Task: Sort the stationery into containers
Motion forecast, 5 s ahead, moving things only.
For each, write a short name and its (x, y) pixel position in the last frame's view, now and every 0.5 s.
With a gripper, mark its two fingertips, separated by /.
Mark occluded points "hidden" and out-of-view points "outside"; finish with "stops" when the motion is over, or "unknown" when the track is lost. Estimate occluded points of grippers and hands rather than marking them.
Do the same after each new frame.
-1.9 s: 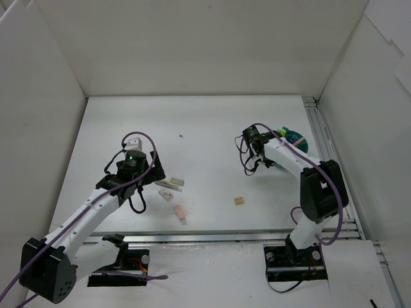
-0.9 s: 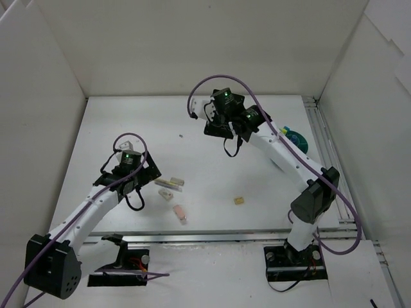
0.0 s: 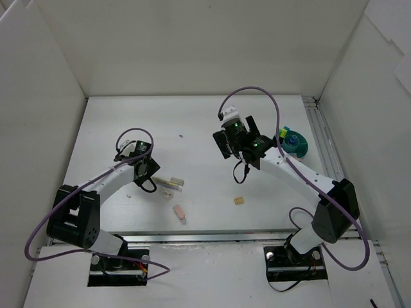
yellow highlighter pen: (166, 183) (165, 182) (165, 179) (168, 165) (168, 161) (169, 161) (170, 159) hidden hidden hidden hidden
robot's left gripper: (146, 178)/(155, 171) (154, 175)/(156, 174) (157, 172)/(157, 172) (158, 151)/(159, 151) (159, 148)/(160, 147) (160, 153)/(160, 153) (155, 161)/(166, 148) (139, 168)/(158, 155) (143, 176)/(163, 167) (148, 178)/(168, 170) (151, 179)/(171, 171)
robot's right gripper: (229, 147)/(250, 138) (233, 148)/(254, 140) (230, 151)/(251, 142) (208, 168)/(224, 152) (184, 180)/(194, 162) (173, 178)/(180, 163) (178, 165)/(179, 163) (236, 131)/(236, 130) (282, 140)/(282, 139) (294, 147)/(293, 146) (291, 155)/(287, 139)

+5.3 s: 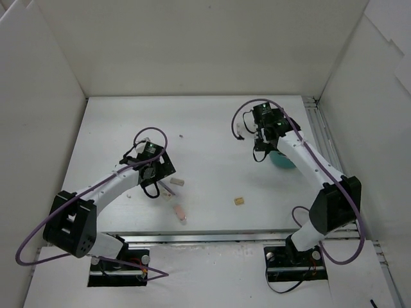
purple highlighter pen: (167, 188) (167, 188) (166, 187) (165, 175) (168, 164) (172, 163) hidden hidden hidden hidden hidden
robot's left gripper: (154, 180)/(172, 172) (157, 185)/(166, 178) (163, 181)/(163, 181) (162, 170)/(162, 169) (161, 153)/(162, 153) (165, 156)/(165, 155) (161, 161)/(171, 149) (141, 170)/(160, 157) (137, 177)/(158, 167) (144, 180)/(165, 171) (146, 181)/(167, 172)
robot's right gripper: (281, 140)/(281, 117) (266, 102)/(288, 86) (261, 107)/(287, 105) (230, 140)/(250, 131) (188, 168)/(203, 154) (174, 174)/(183, 164) (177, 167)/(177, 166) (230, 131)/(231, 130) (278, 135)/(277, 134) (301, 141)/(300, 140) (299, 142)/(298, 141)

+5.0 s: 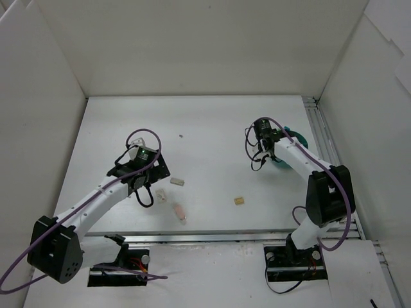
small white staple box: (161, 196) (161, 196) (161, 196) (161, 196) (168, 190) (182, 180) (197, 176) (202, 174) (204, 173) hidden (281, 131)
robot's left gripper: (146, 180)/(167, 172) (148, 180)/(168, 172) (151, 185)/(172, 177) (156, 197)/(175, 188) (162, 196)/(170, 193) (173, 186)/(176, 186) (196, 177)/(199, 180) (201, 175)/(203, 179) (201, 173)/(203, 176) (192, 157)/(208, 174) (163, 162)/(183, 168)
robot's right gripper: (299, 142)/(298, 141) (299, 147)/(295, 136) (286, 126)/(287, 102) (258, 115)/(277, 97) (257, 126)/(282, 120) (235, 146)/(256, 141) (207, 167)/(219, 162) (202, 171)/(204, 171) (201, 170)/(202, 170) (216, 156)/(217, 156) (303, 123)/(305, 124)

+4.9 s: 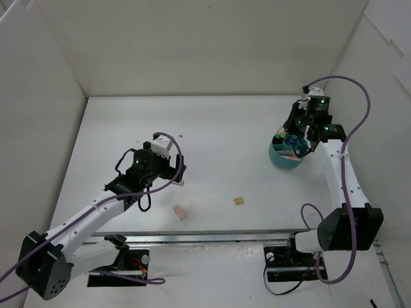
small white staple box: (281, 131) hidden (302, 151) (302, 152) hidden hidden hidden hidden (301, 154) stops
pink mini stapler: (180, 213) (180, 213) (180, 213) (180, 213) (180, 213) (180, 213) (183, 213) (191, 184) (200, 159) (202, 157) (198, 152)
robot's left gripper: (166, 157)/(186, 165) (163, 170)/(183, 175) (165, 173)/(184, 177) (166, 174)/(184, 178) (164, 175)/(184, 179) (172, 213)/(192, 211) (184, 212)/(188, 212) (193, 178)/(196, 179) (203, 154)/(205, 154) (205, 156)/(206, 156) (200, 151)/(203, 151)
robot's right gripper: (284, 126)/(286, 126) (313, 129)/(314, 129) (306, 140)/(308, 140) (301, 144)/(310, 147) (290, 134)/(314, 140) (281, 143)/(305, 147) (277, 144)/(302, 148) (243, 156)/(261, 152) (207, 171)/(217, 158) (194, 167)/(201, 157) (192, 163)/(197, 159)

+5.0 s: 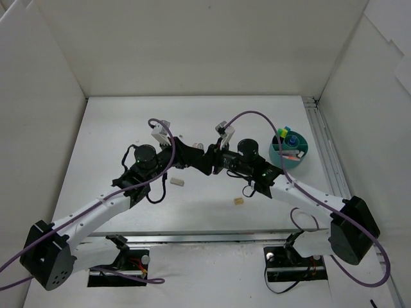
orange highlighter pen: (291, 158) (291, 158) (291, 158) hidden (291, 158) (291, 158) (291, 158) (290, 157) (283, 155) stops
small white staple box: (301, 154) (301, 154) (301, 154) (301, 154) (301, 154) (301, 154) (301, 154) hidden hidden (289, 157) hidden
pink mini stapler: (198, 152) (195, 151) (204, 145) (243, 131) hidden hidden hidden hidden (296, 154) stops
robot's left gripper: (201, 151)/(203, 151) (197, 150)/(200, 150) (192, 149)/(203, 149) (178, 155)/(196, 155) (147, 158)/(167, 153) (147, 163)/(165, 158) (150, 164)/(168, 162) (150, 163)/(168, 161) (152, 163)/(169, 161) (153, 164)/(170, 162) (160, 176)/(178, 172)
robot's right gripper: (192, 162)/(197, 159) (193, 162)/(197, 159) (194, 158)/(197, 156) (226, 149)/(230, 147) (299, 129)/(304, 130) (307, 147)/(312, 147) (305, 159)/(310, 159) (299, 160)/(304, 160) (292, 158)/(303, 158) (292, 152)/(305, 151) (288, 139)/(313, 138)

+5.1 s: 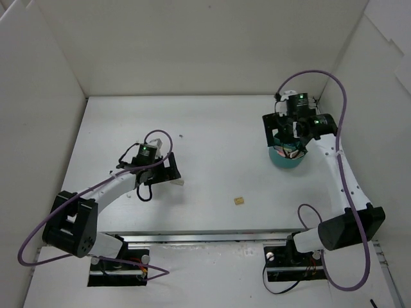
robot's left gripper: (162, 180)/(180, 176) (166, 179)/(185, 178) (163, 176)/(183, 175) (162, 176)/(182, 174) (161, 177)/(181, 175) (159, 171)/(180, 170) (163, 169)/(183, 168) (166, 168)/(187, 166) (168, 168)/(188, 167) (170, 168)/(190, 168) (159, 173)/(180, 170)
robot's right gripper: (271, 141)/(295, 136) (243, 186)/(265, 181) (231, 202)/(241, 199) (239, 194)/(244, 193) (284, 138)/(289, 139) (297, 127)/(300, 125) (303, 134)/(305, 131) (300, 146)/(302, 143) (299, 146)/(302, 141) (300, 144)/(306, 135) (257, 136)/(266, 114)

